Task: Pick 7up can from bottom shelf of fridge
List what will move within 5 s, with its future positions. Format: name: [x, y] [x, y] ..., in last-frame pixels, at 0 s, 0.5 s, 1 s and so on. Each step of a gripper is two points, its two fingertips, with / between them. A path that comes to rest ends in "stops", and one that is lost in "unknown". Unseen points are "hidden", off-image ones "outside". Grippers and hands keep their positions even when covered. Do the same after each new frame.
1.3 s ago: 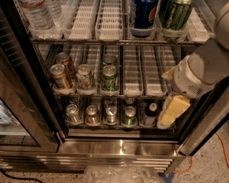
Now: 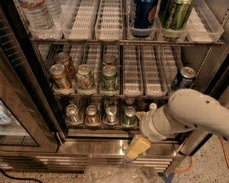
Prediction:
robot gripper with yellow fingers: [126, 160]/[136, 114] [118, 158]/[133, 120] [109, 166]/[129, 130] [102, 168]/[126, 134] [98, 165]/[124, 131] [96, 162]/[122, 129] [88, 157]/[118, 126] [82, 152]/[116, 126] [83, 151]/[117, 126] [80, 147]/[115, 127] [75, 146]/[112, 127]

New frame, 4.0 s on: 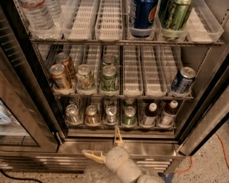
robot gripper with yellow fingers: [83, 151]/[117, 126] [80, 147]/[115, 127] [75, 146]/[112, 127] [71, 146]/[109, 128] [67, 147]/[105, 128] [62, 149]/[99, 127] [59, 148]/[95, 126] [57, 145]/[93, 123] [59, 144]/[94, 120] [62, 144]/[96, 120] [64, 145]/[96, 121]

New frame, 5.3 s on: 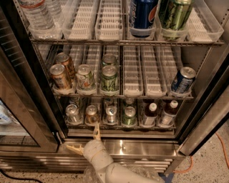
robot gripper with yellow fingers: [67, 146]/[98, 122] [66, 146]/[97, 121] [64, 145]/[96, 120] [66, 142]/[92, 121] [69, 135]/[87, 122] [67, 140]/[90, 121] [69, 135]/[88, 120] [68, 134]/[87, 119] [67, 131]/[88, 117] [67, 126]/[86, 113] [68, 121]/[84, 110]

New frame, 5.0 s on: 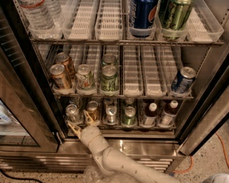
silver 7up can: [74, 114] [74, 114] [74, 114] [74, 113] [74, 113] [75, 113] [75, 114] [73, 116] [73, 119] [75, 123] [77, 129]
white and green soda can: [76, 104] [76, 104] [73, 104] [72, 104] [71, 104] [71, 104] [74, 105] [75, 107] [74, 110] [73, 113] [73, 114]
robot gripper with yellow fingers: [68, 121]/[84, 110] [65, 120]/[82, 109] [64, 117]/[81, 106] [64, 115]/[81, 106] [64, 113]/[81, 105] [65, 113]/[81, 105] [65, 115]/[79, 105] [62, 117]/[76, 106] [63, 122]/[76, 109] [65, 129]/[78, 114] [67, 138]/[79, 120]

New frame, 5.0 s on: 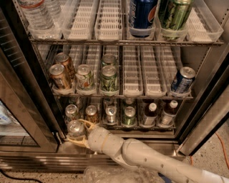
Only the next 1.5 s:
silver 7up can: [77, 129] [80, 137] [84, 145] [90, 151]
robot gripper with yellow fingers: [67, 138]/[79, 120] [70, 146]/[83, 127] [72, 153]/[86, 134] [78, 158]/[92, 139]

